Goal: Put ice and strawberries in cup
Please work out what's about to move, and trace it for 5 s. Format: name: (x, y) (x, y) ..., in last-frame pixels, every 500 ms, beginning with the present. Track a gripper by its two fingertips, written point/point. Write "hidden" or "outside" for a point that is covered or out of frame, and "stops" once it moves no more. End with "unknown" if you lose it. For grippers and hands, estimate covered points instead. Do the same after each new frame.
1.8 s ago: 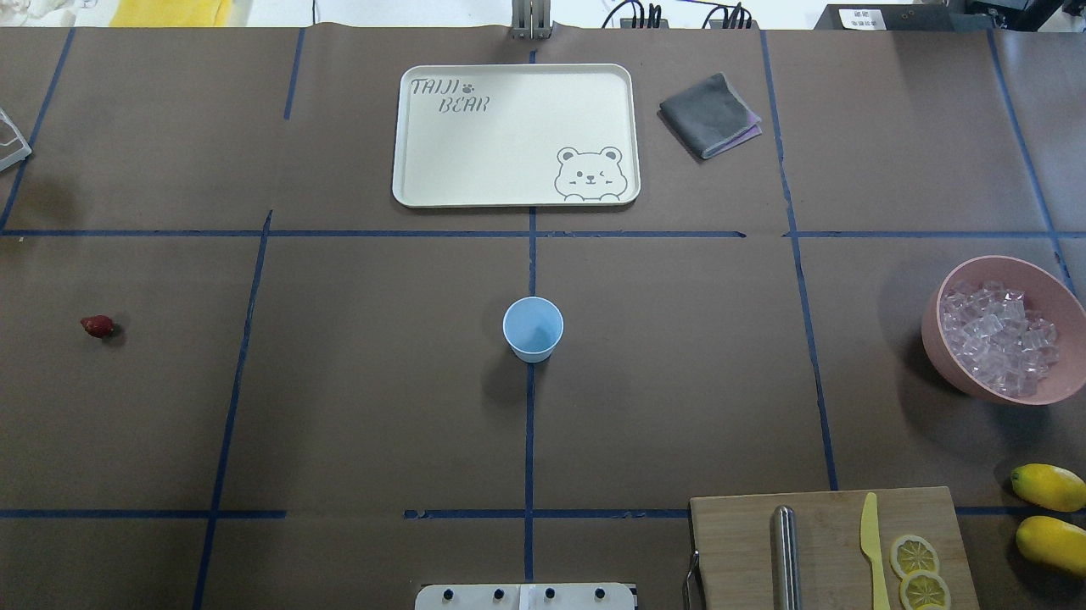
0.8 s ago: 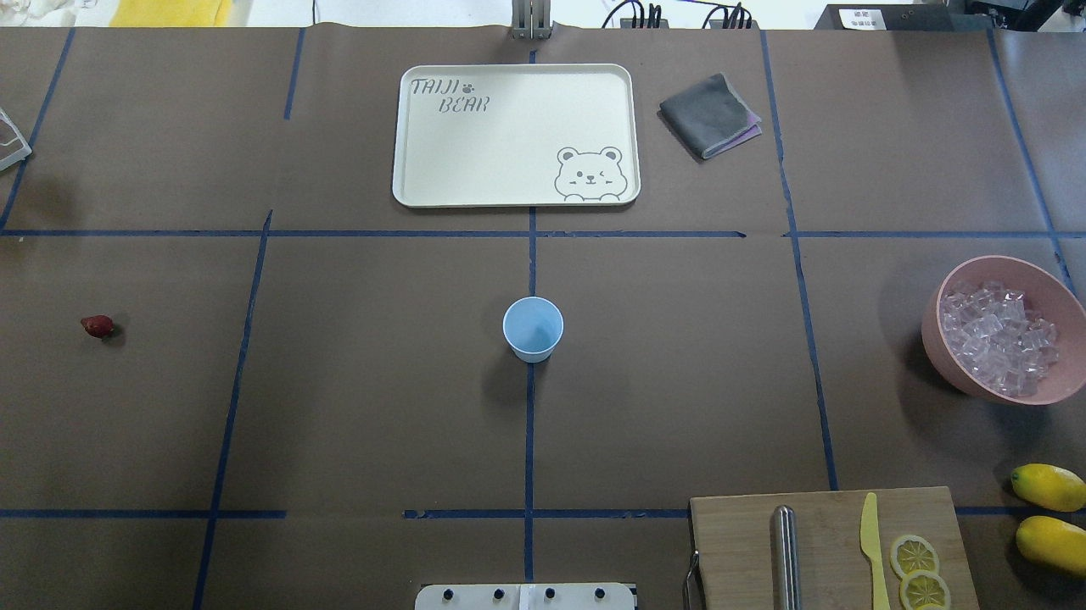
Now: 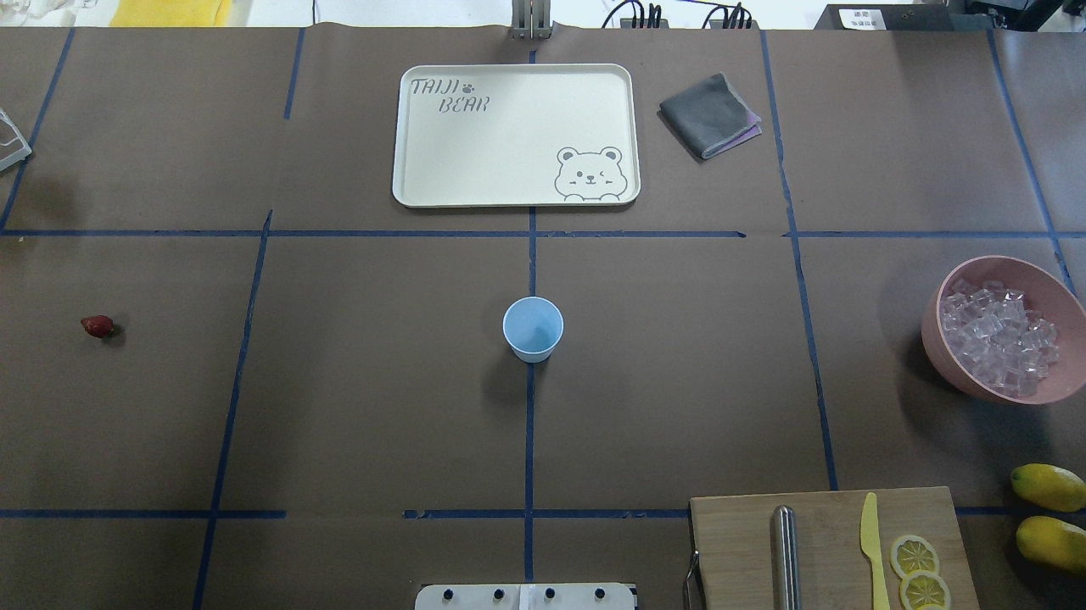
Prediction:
clear ice cube: (1021, 349) (1021, 349) (1021, 349) (1021, 349) (1021, 349) (1021, 349) (1021, 349) (1021, 349) (1021, 349) (1034, 327) (933, 291)
robot's right gripper: (1084, 322)/outside (1045, 355)/outside (1030, 356)/outside (1020, 345)/(1077, 328) (1016, 351)/(1070, 335) (1012, 356)/(1063, 340) (1017, 357)/(1053, 345) (1013, 349)/(1041, 341) (1017, 347)/(1034, 342) (1052, 328)/(1067, 325) (1009, 290)/(1026, 289)

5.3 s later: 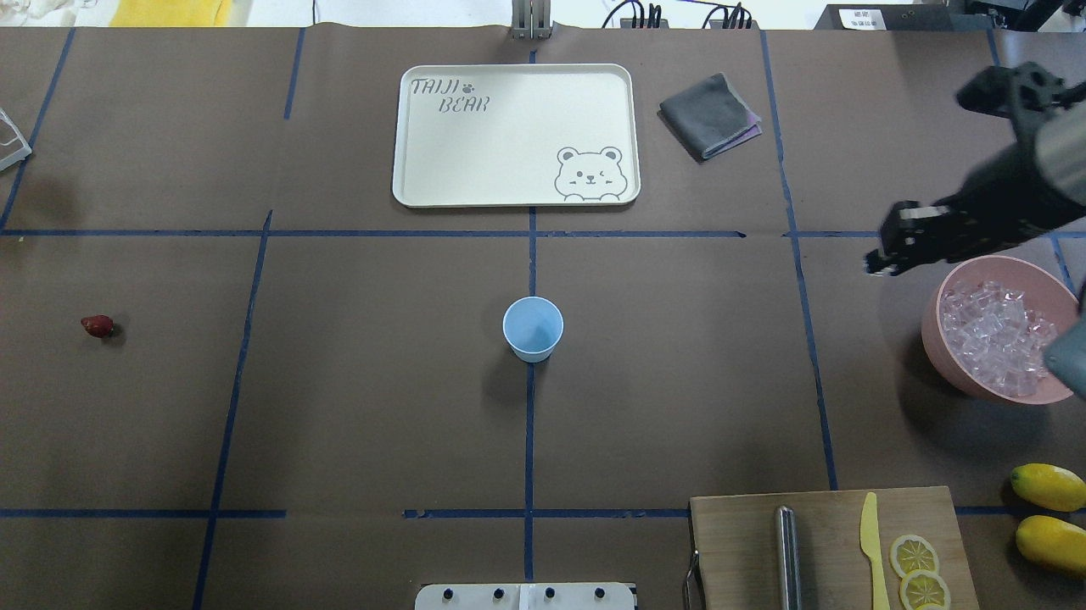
clear ice cube: (879, 271) (602, 276) (536, 294) (533, 314) (534, 336) stops
robot's right gripper: (866, 266)/(883, 268) (592, 269)/(609, 273) (525, 289)/(542, 293) (522, 312)/(541, 316) (520, 294)/(569, 307) (691, 226)/(738, 245) (886, 241)/(935, 253) (979, 295)/(1036, 304) (975, 295)/(1036, 314) (963, 308)/(1024, 328) (964, 313)/(1022, 332)

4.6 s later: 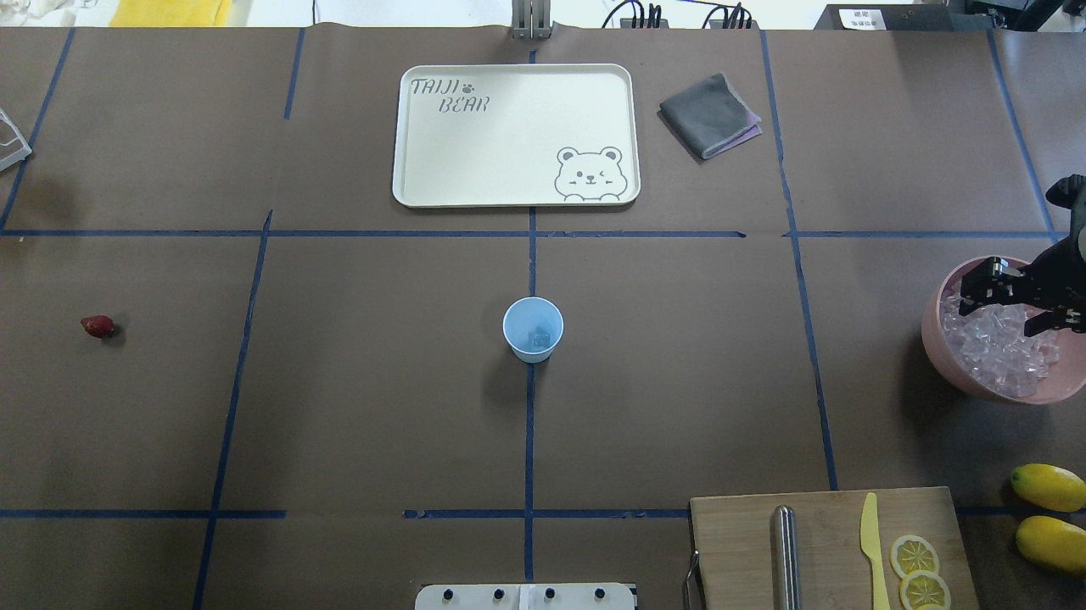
clear ice cube: (986, 334) (986, 334) (986, 334) (986, 334) (986, 334) (986, 334) (977, 317) (860, 300) (635, 312) (542, 323) (536, 327)
robot's right gripper: (963, 309)/(1024, 329) (964, 314)/(1021, 332) (962, 320)/(1015, 336) (962, 324)/(1010, 338) (971, 329)/(996, 336) (972, 327)/(994, 334) (968, 313)/(990, 320) (862, 277)/(884, 284) (611, 308)/(631, 318) (531, 314)/(552, 325) (533, 314)/(553, 325)

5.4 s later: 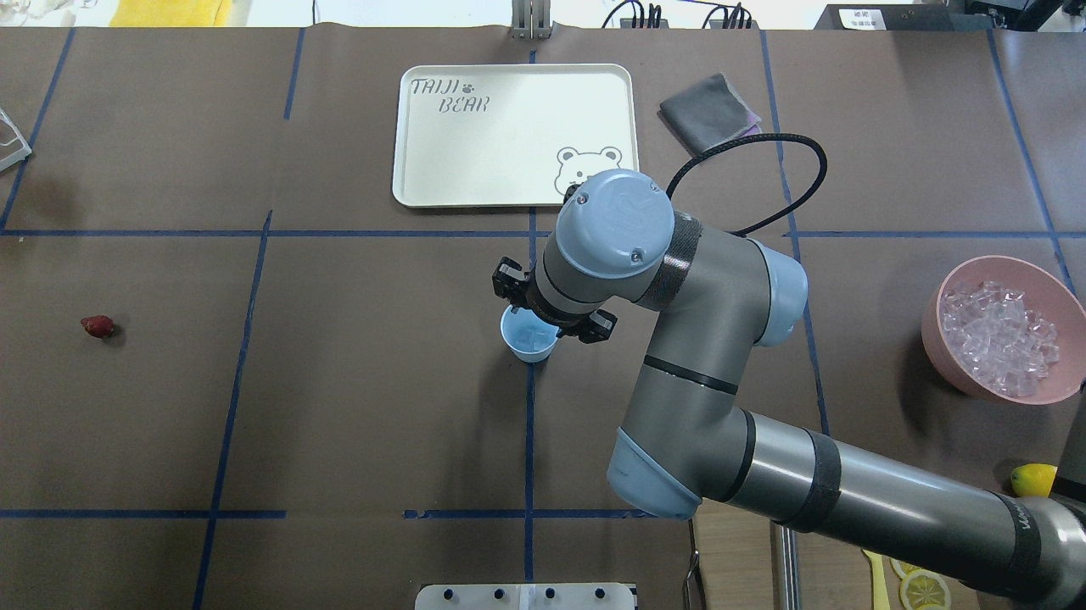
robot's right gripper: (520, 307)/(559, 328) (531, 286)/(587, 318) (697, 261)/(765, 292) (864, 287)/(938, 290) (968, 293)/(1040, 277) (973, 291)/(1038, 273) (980, 299)/(1043, 283) (980, 309)/(1039, 296) (977, 314)/(1033, 304) (988, 315)/(1020, 310) (998, 316)/(1014, 314)

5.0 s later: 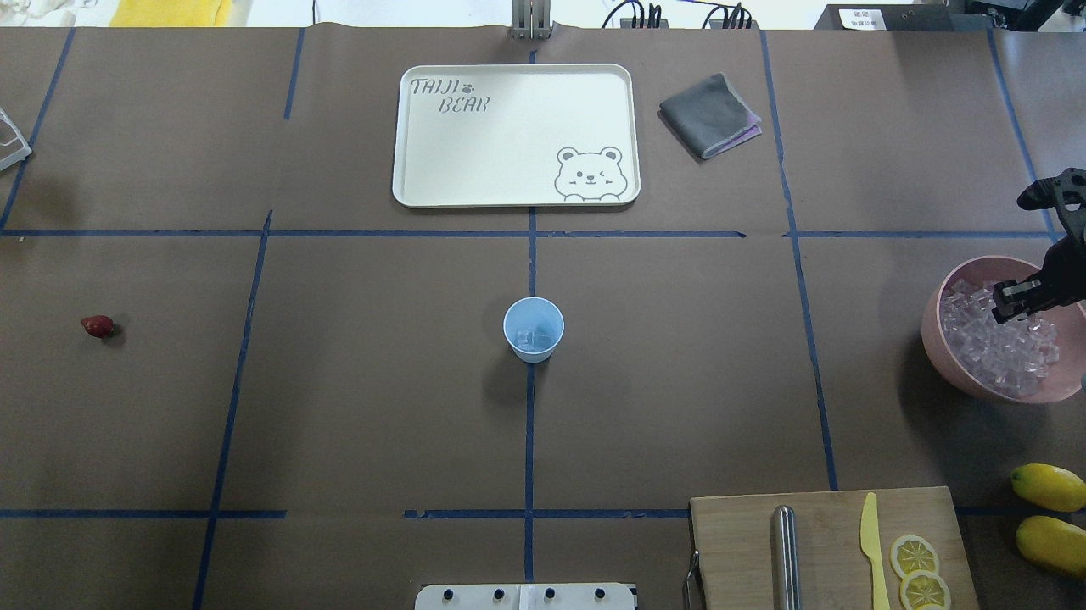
clear ice cube: (1006, 319) (980, 291) (803, 284) (608, 302) (562, 315) (536, 322) (533, 329) stops
robot's left gripper: outside outside outside outside outside outside outside outside outside outside outside/(57, 314)
robot's right gripper: (998, 317)/(1014, 314) (1000, 293)/(1018, 291) (785, 270)/(802, 273) (589, 298)/(606, 302) (546, 315)/(562, 319) (526, 318)/(542, 321) (517, 319)/(542, 324) (501, 305)/(558, 318) (638, 255)/(701, 282) (870, 239)/(940, 259) (1045, 276)/outside

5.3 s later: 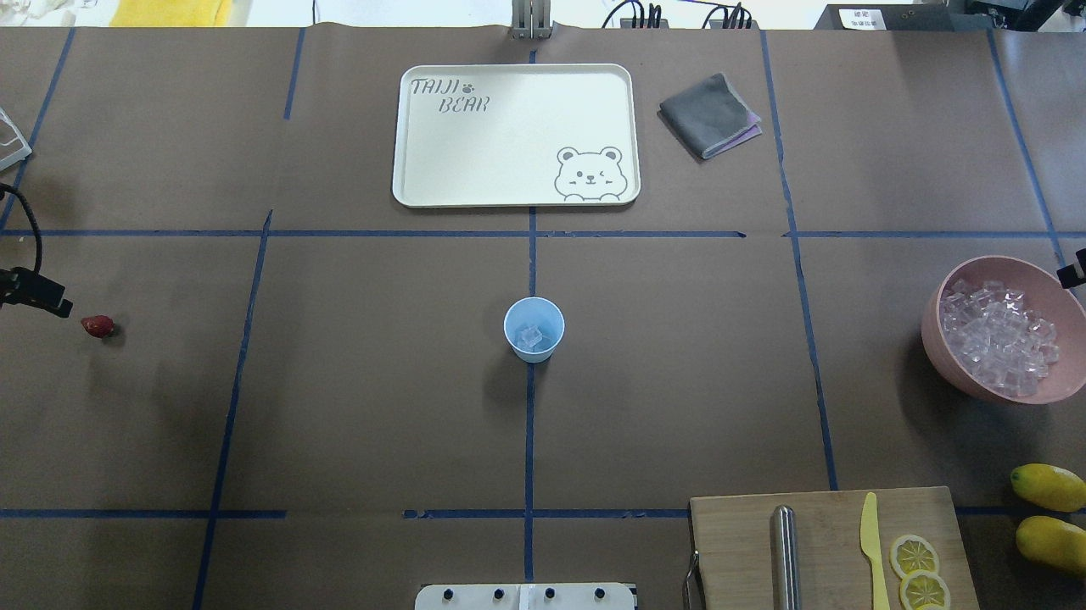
red strawberry: (100, 325) (100, 325) (100, 325) (102, 325) (106, 325) (112, 325) (258, 312) (400, 309) (510, 320) (531, 327) (533, 344)
robot's left gripper: (31, 314)/(93, 320) (64, 320)/(125, 326) (68, 321)/(127, 327) (74, 321)/(128, 326) (92, 325)/(116, 327) (112, 322)/(133, 324) (209, 284)/(229, 280) (407, 321)/(428, 313) (508, 319)/(529, 311) (525, 320)/(548, 312) (503, 318)/(556, 298)

